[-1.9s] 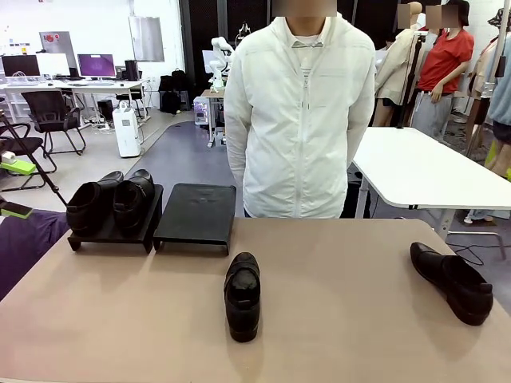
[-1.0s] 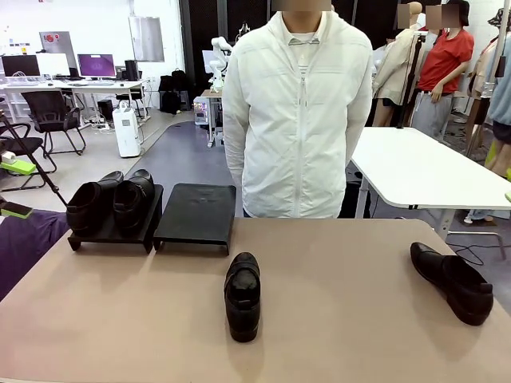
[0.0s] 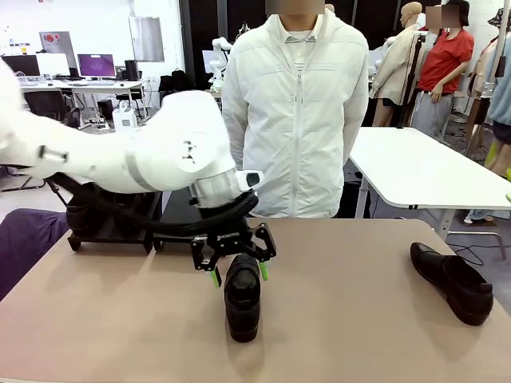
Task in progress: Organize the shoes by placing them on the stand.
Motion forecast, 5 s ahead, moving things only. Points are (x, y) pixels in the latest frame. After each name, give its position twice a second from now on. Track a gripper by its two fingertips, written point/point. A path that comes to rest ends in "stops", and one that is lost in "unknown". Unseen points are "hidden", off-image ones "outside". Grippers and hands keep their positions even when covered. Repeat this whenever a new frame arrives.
black leather shoe: (242, 297) (242, 297) (242, 297) (242, 297) (242, 297) (242, 297) (242, 289) (230, 254) (152, 226) (151, 225) (161, 220)
robot's left gripper: (264, 277)/(221, 284) (267, 276)/(223, 284) (274, 280)/(234, 284) (275, 289)/(237, 294) (276, 297)/(245, 301) (265, 299)/(253, 301) (258, 295)/(256, 295) (254, 260)/(252, 260) (153, 232)/(151, 232) (161, 239)/(160, 239) (167, 222)/(166, 221)

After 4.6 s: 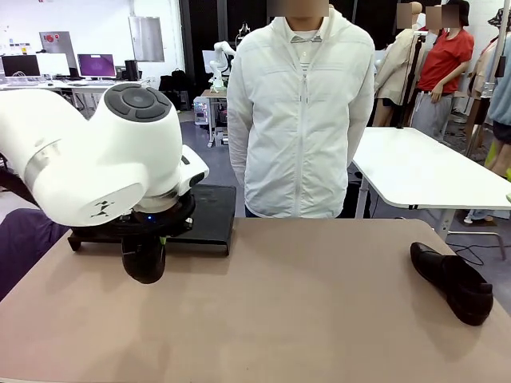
black leather shoe: (155, 226) (163, 219) (170, 212) (177, 206) stops
robot's left gripper: (163, 239)/(161, 239) (168, 213)/(167, 212) (178, 197)/(177, 197) (184, 207)/(183, 206) (196, 204)/(183, 201) (199, 199)/(169, 191) (206, 209)/(171, 205) (206, 209)/(171, 205) (209, 208)/(173, 208) (150, 195)/(109, 207) (71, 169)/(43, 211)

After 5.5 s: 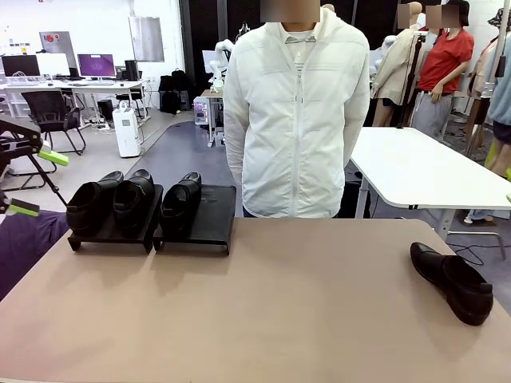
robot's right gripper: outside/(509, 203) outside/(509, 203) outside/(490, 222) (504, 279)/(457, 274) (501, 281)/(455, 276) (479, 285)/(438, 282) (473, 280)/(434, 277) (466, 283)/(429, 280) (450, 288)/(427, 286) (444, 288)/(440, 288) (445, 287)/(444, 287)

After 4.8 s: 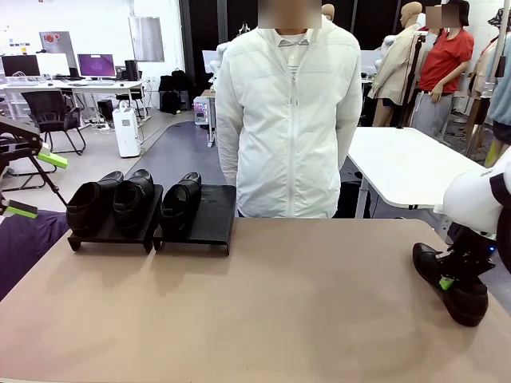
black leather shoe: (452, 284) (454, 275) (471, 249) (451, 251) (359, 265) (283, 285) (268, 296) stops
robot's right gripper: (445, 288)/(443, 287) (449, 275)/(447, 275) (470, 247)/(468, 247) (467, 252)/(466, 252) (336, 264)/(334, 264) (263, 284)/(262, 284) (259, 295)/(257, 295) (257, 295)/(245, 293) (294, 249)/(264, 238) (441, 237)/(413, 208) outside

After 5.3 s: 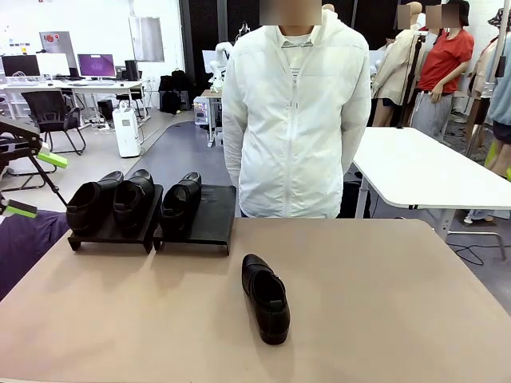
black leather shoe: (267, 298) (267, 298) (267, 298) (267, 298) (267, 298) (267, 298) (267, 298) (267, 298) (267, 293) (268, 286) (269, 279)
robot's left gripper: (64, 165)/(37, 208) (64, 165)/(37, 209) (69, 165)/(41, 208) (258, 260)/(206, 273) (259, 295)/(212, 289) (259, 299)/(215, 300) (262, 302)/(223, 311) (264, 308)/(227, 316) (256, 308)/(236, 314) (251, 311)/(249, 311) (256, 287)/(254, 287)

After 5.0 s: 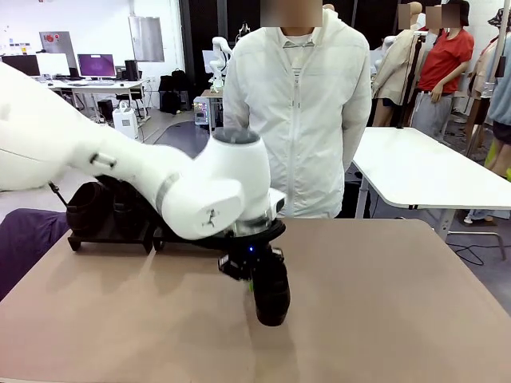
black leather shoe: (269, 279) (249, 246) (225, 226) (217, 219) (212, 191) (211, 191) (210, 191) (212, 203) (212, 206) hidden hidden
robot's left gripper: (256, 287)/(254, 287) (222, 235)/(220, 235) (212, 238)/(210, 238) (189, 218)/(188, 218) (194, 203)/(192, 203) (195, 202)/(193, 202) (198, 203)/(197, 203) (205, 207)/(198, 208) (213, 202)/(191, 205) (222, 186)/(190, 189) (253, 256)/(215, 262)

